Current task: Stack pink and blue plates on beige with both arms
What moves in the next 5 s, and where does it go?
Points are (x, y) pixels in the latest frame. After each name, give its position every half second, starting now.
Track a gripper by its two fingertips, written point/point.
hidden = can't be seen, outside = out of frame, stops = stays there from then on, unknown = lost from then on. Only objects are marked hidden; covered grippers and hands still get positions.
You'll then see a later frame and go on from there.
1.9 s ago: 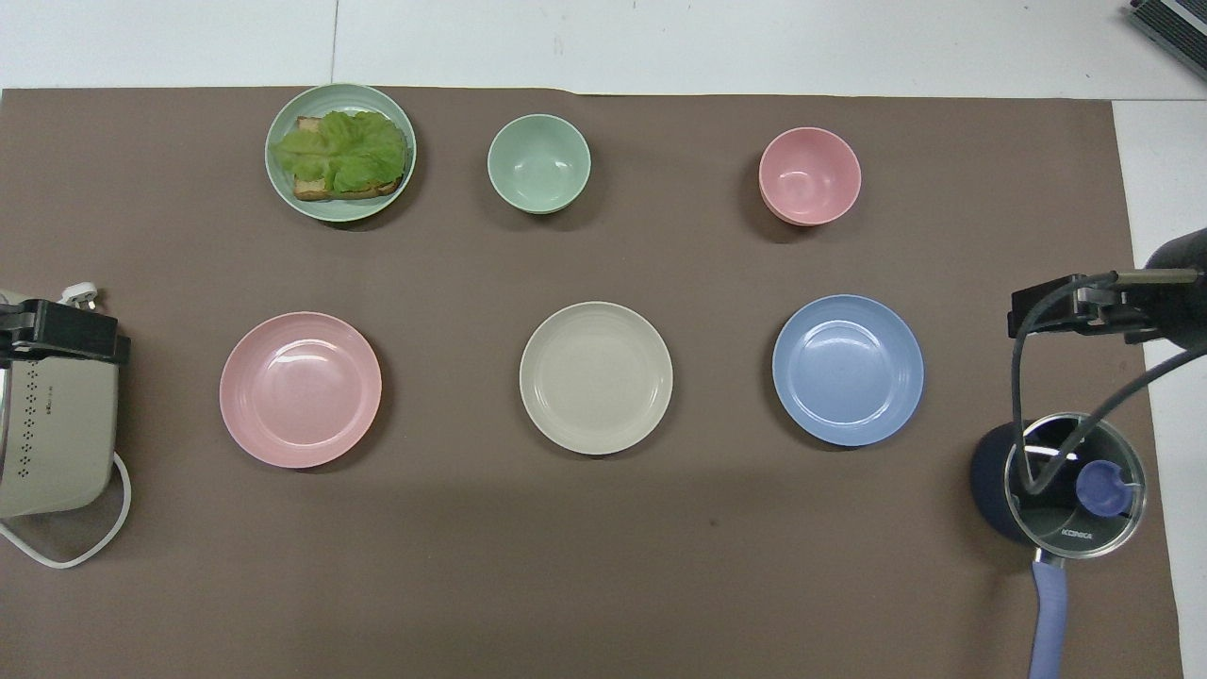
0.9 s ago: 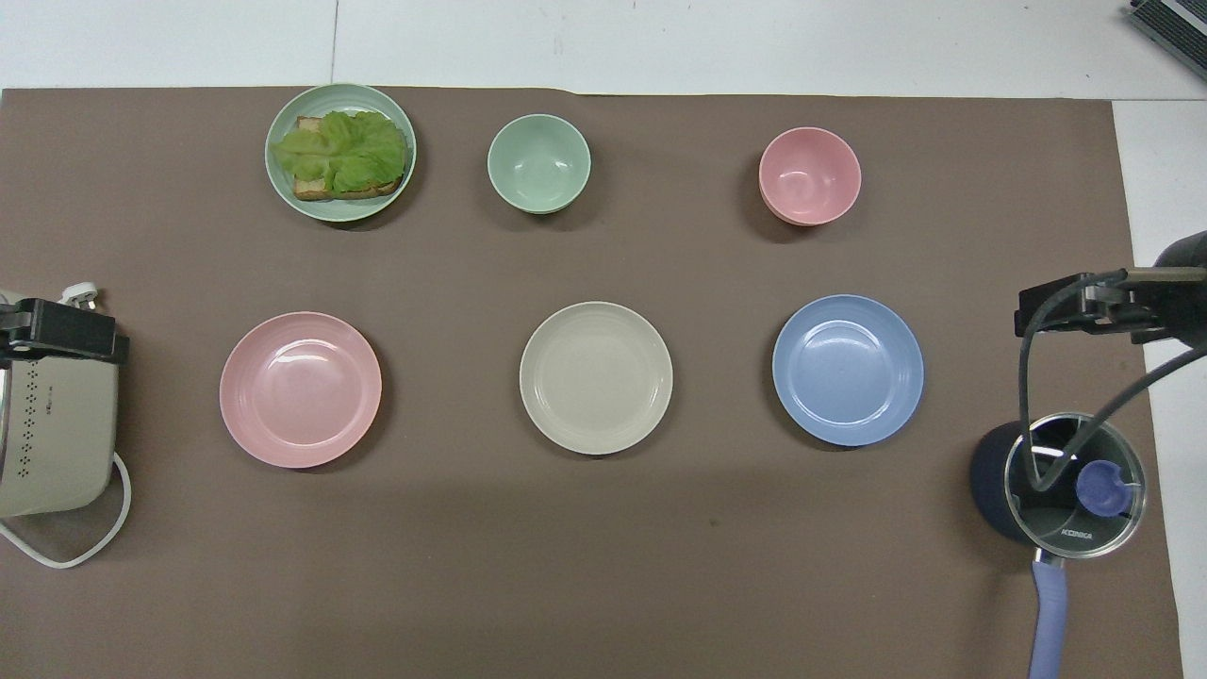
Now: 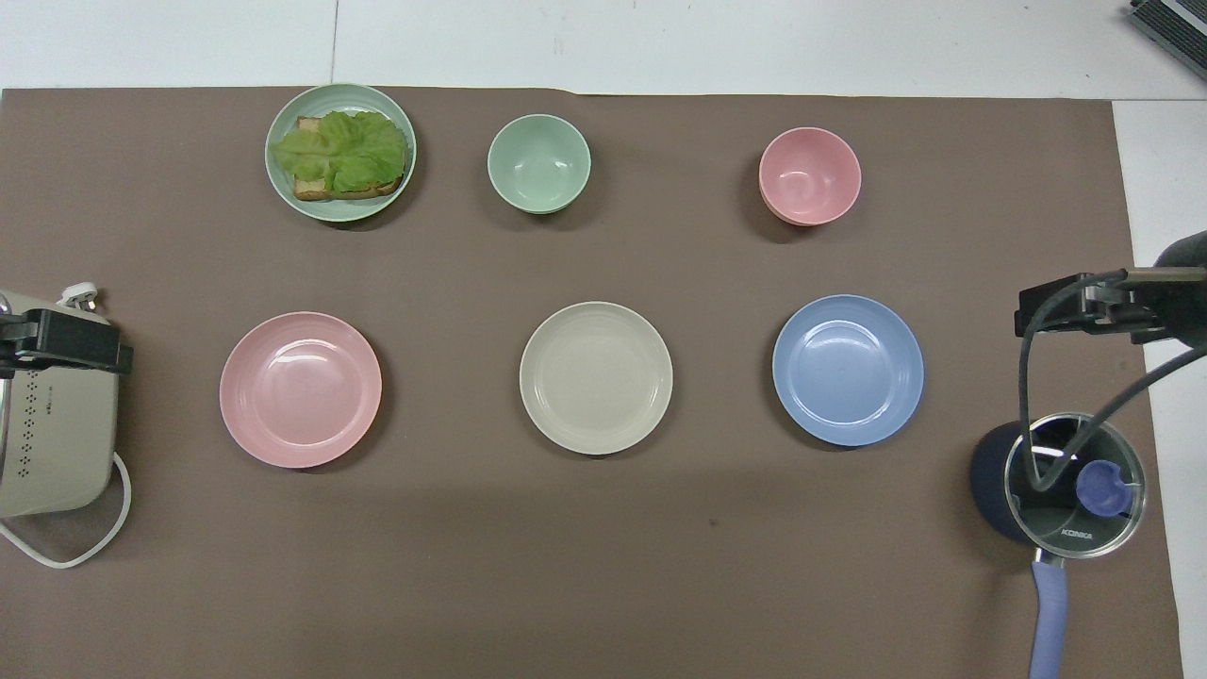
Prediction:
pink plate: (300, 389) (300, 389) (300, 389) (300, 389) (300, 389) (300, 389) (300, 389) (300, 389) (298, 382) (290, 353) (327, 320)
robot's left gripper: (120, 360)/(7, 365) (121, 360)/(8, 365) (123, 361)/(11, 367) (128, 355)/(18, 361) (159, 331)/(60, 340) (181, 331)/(98, 345) (239, 366)/(166, 374) (254, 368)/(186, 375) (243, 369)/(220, 370) (221, 346)/(216, 346) (201, 320)/(197, 321)

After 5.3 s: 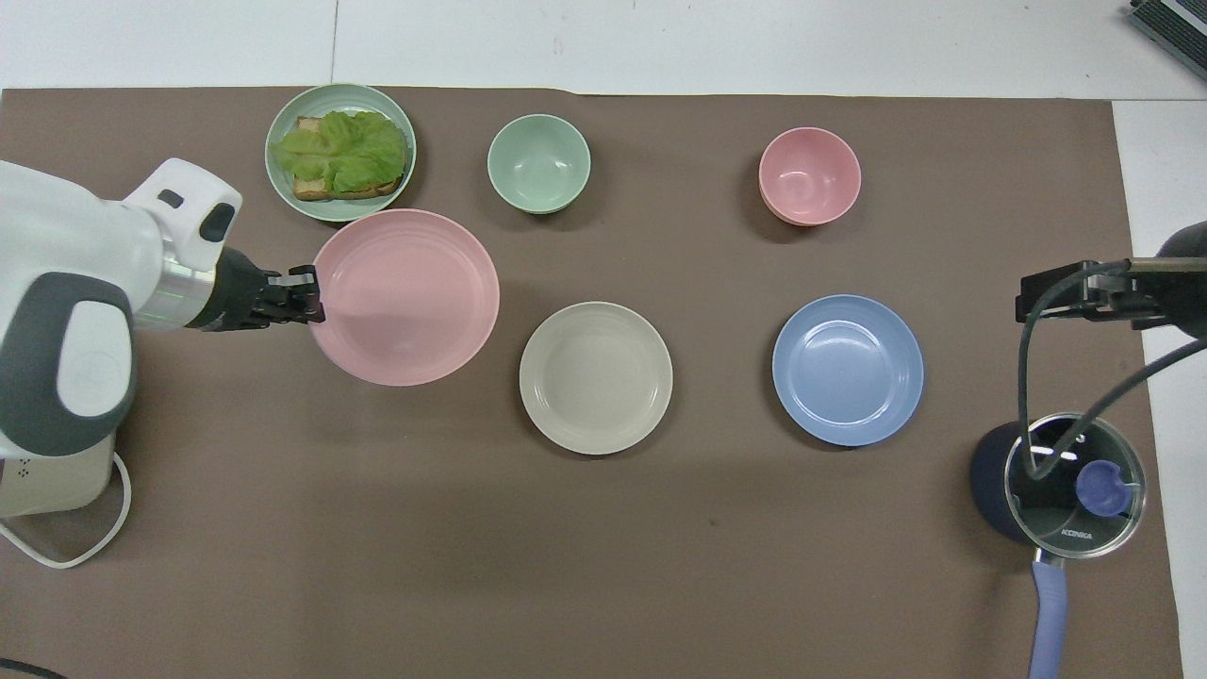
pink plate: (404, 296) (525, 300) (594, 363) (596, 381) stops
robot's left gripper: (296, 312)/(293, 313) (461, 323)/(458, 324) (519, 369)/(516, 369) (524, 386)/(521, 387) (522, 389)/(519, 390) (517, 386)/(514, 387) (532, 379)/(500, 386) (504, 342)/(436, 357) (364, 316)/(287, 330) (253, 327)/(162, 331) (176, 328)/(76, 330)
robot's right gripper: (1134, 317)/(1024, 310) (1134, 317)/(1023, 310) (1134, 317)/(1023, 310) (1134, 316)/(1024, 309) (1134, 316)/(1024, 309) (1147, 317)/(1037, 308) (1146, 317)/(1036, 309) (1145, 309)/(1036, 301) (1111, 298)/(1011, 289) (1018, 306)/(937, 302) (969, 327)/(905, 326)

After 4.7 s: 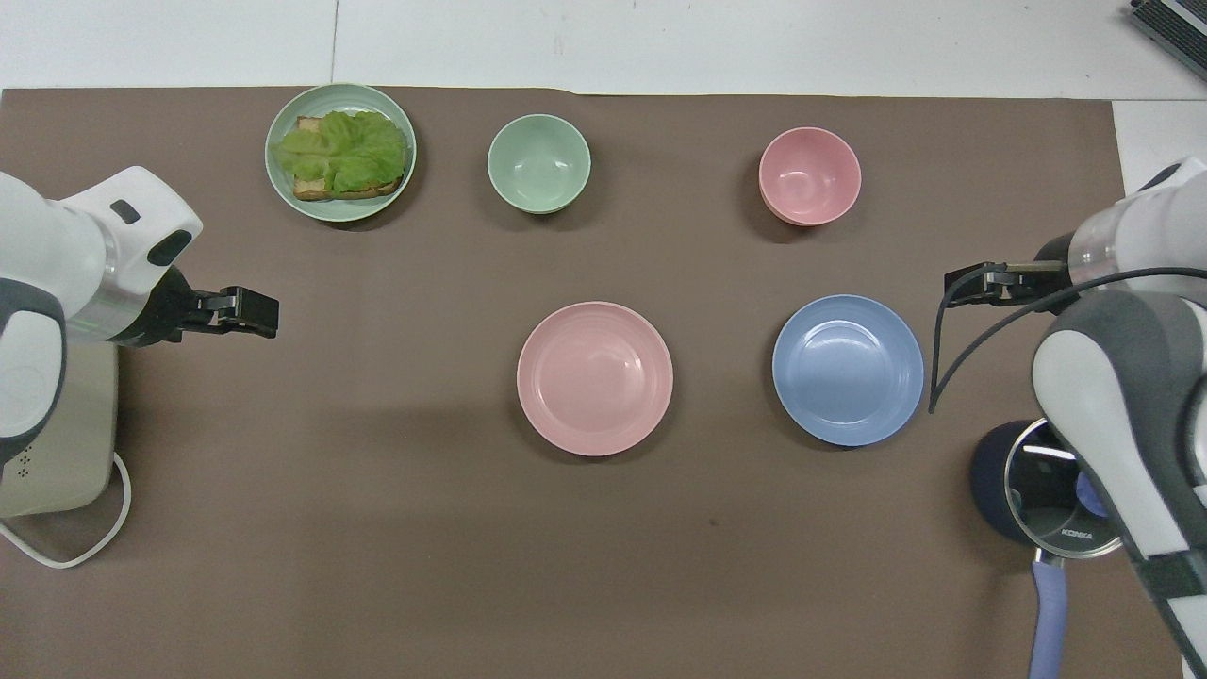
blue plate: (849, 370) (849, 370) (849, 370) (849, 370) (843, 366) (840, 361) (747, 351) (654, 360) (620, 377) (609, 387) (602, 382)
robot's left gripper: (222, 329)/(126, 332) (177, 328)/(77, 330) stops
robot's right gripper: (996, 310)/(922, 308) (958, 336)/(897, 336) (951, 355)/(894, 354) (941, 365)/(900, 365) (914, 368)/(911, 368) (920, 359)/(917, 359) (836, 354)/(833, 354) (729, 364)/(726, 363) (703, 380)/(699, 380) (689, 392)/(686, 391) (683, 389)/(680, 389)

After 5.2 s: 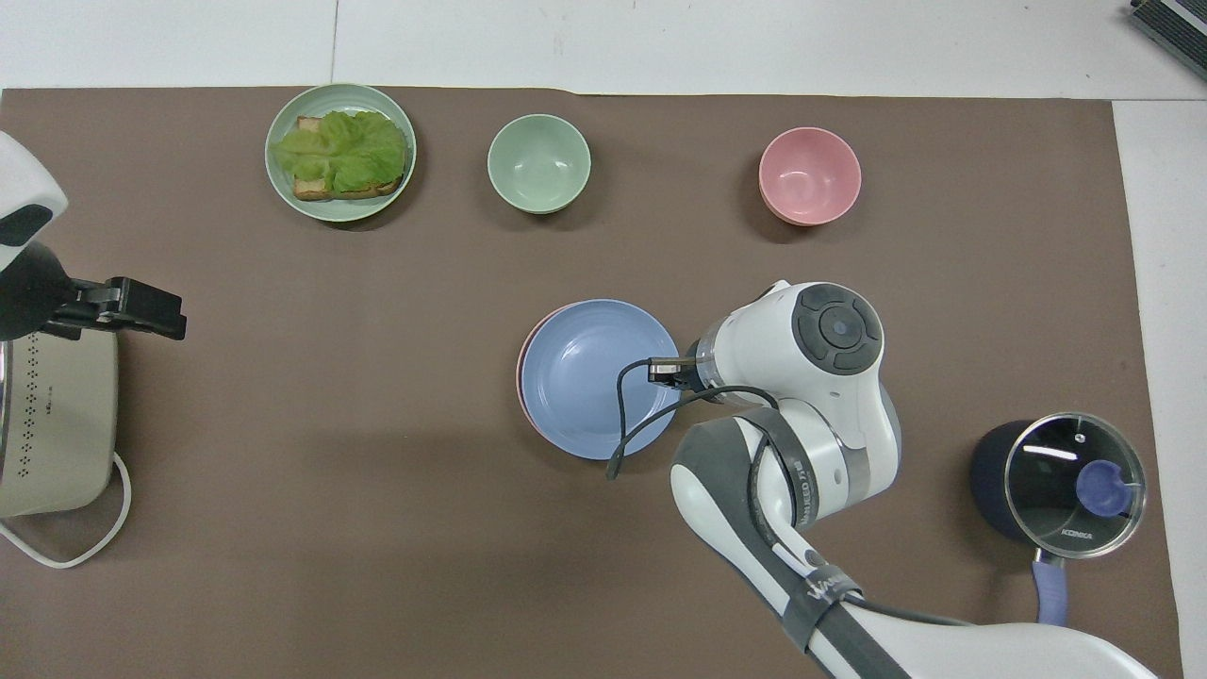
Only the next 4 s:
robot's right gripper: (682, 385)/(679, 384) (678, 381)/(675, 381) (682, 383)/(665, 382) (709, 363)/(642, 359) (831, 342)/(756, 331) (1025, 347)/(928, 325) (1112, 328)/(1002, 314) (1121, 318)/(1012, 304) (1121, 325)/(1011, 315)

